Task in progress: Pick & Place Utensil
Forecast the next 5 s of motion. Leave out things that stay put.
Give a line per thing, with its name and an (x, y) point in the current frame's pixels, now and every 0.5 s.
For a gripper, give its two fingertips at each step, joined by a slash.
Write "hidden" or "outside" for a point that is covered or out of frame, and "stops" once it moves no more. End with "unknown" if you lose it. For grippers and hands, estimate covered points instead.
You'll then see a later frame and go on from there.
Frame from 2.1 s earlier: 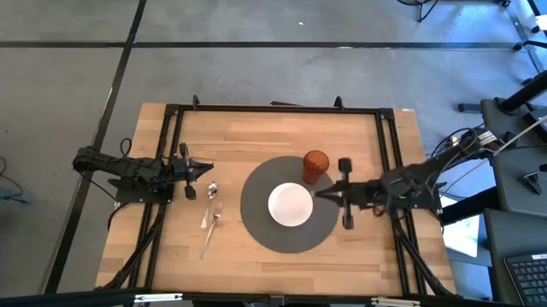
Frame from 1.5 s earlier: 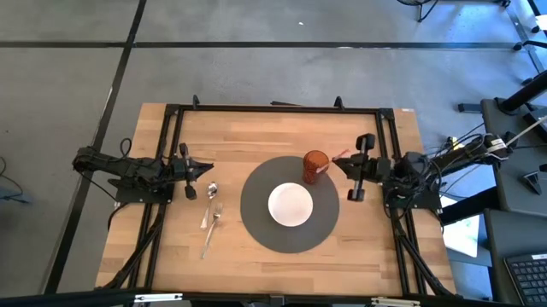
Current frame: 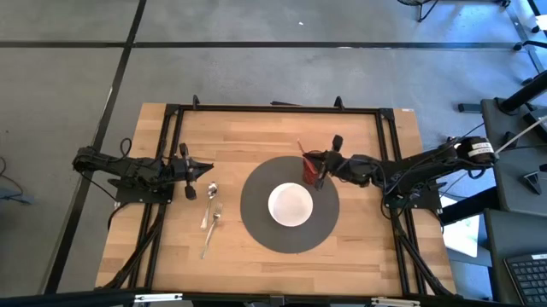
robot's left gripper: (213, 166)/(213, 166) (213, 166)/(213, 166) (213, 166)/(213, 166) (213, 166)/(213, 166) (213, 166)/(213, 166) (214, 166)/(214, 166) (214, 166)/(214, 166) (217, 168)/(217, 168) (211, 182)/(211, 182) (206, 192)/(206, 192) (214, 205)/(215, 206)
robot's right gripper: (304, 153)/(304, 153) (305, 156)/(305, 155) (305, 157)/(309, 150) (339, 172)/(339, 166) (363, 176)/(363, 175) (353, 182)/(353, 182) (349, 181)/(349, 181) stops

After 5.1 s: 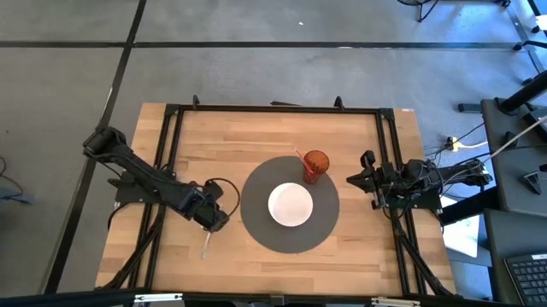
metal spoon: hidden hidden (209, 203) (209, 203) hidden hidden (268, 192) (274, 189) (283, 191) (281, 192) (278, 196)
robot's left gripper: (216, 205)/(217, 207) (209, 205)/(215, 212) (206, 200)/(211, 206) (210, 201)/(212, 203) (213, 192)/(214, 192) (235, 189)/(235, 189) (273, 195)/(273, 195) (277, 190)/(277, 190) (287, 191)/(286, 192) (284, 194)/(283, 194) (280, 197)/(279, 197)

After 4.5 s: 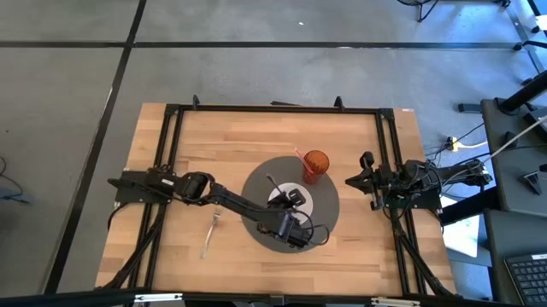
metal spoon: (281, 192) (278, 196) (281, 199) (287, 201) stops
robot's left gripper: (284, 194)/(283, 194) (280, 197)/(279, 197) (280, 198)/(278, 200) (280, 193)/(277, 194) (249, 189)/(249, 189) (227, 215)/(227, 215) (214, 228)/(217, 234) (212, 219)/(216, 224) (211, 224)/(215, 229) (212, 215)/(212, 216) (220, 207)/(220, 207)

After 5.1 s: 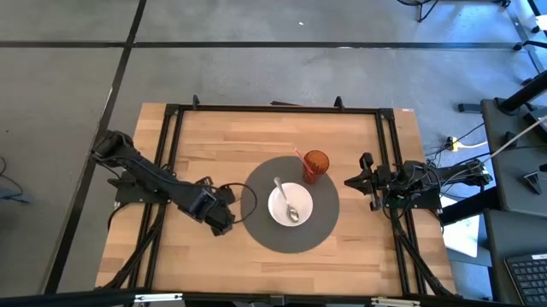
robot's left gripper: (223, 205)/(223, 205) (262, 206)/(262, 206) (279, 192)/(279, 192) (283, 188)/(282, 189) (282, 194)/(281, 195) (280, 196)/(279, 197) (281, 197)/(279, 199) (284, 203)/(282, 204) (223, 168)/(223, 168) (219, 177)/(219, 177) (219, 168)/(219, 168)

